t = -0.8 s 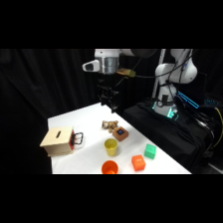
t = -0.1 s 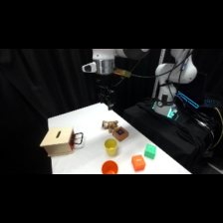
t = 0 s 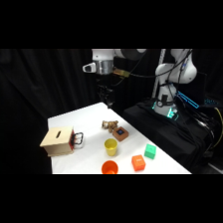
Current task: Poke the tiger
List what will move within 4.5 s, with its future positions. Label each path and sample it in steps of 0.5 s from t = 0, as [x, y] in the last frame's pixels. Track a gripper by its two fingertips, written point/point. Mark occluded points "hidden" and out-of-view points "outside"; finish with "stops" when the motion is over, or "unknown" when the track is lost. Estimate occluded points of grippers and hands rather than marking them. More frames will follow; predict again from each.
gripper: [102, 101]/[109, 108] [104, 101]/[109, 107] [107, 107]/[109, 110] [109, 113]/[109, 113] [109, 118]/[110, 119] [110, 123]/[110, 124] [109, 124]/[109, 125] [109, 118]/[110, 119] [109, 111]/[109, 112] [107, 103]/[111, 107]

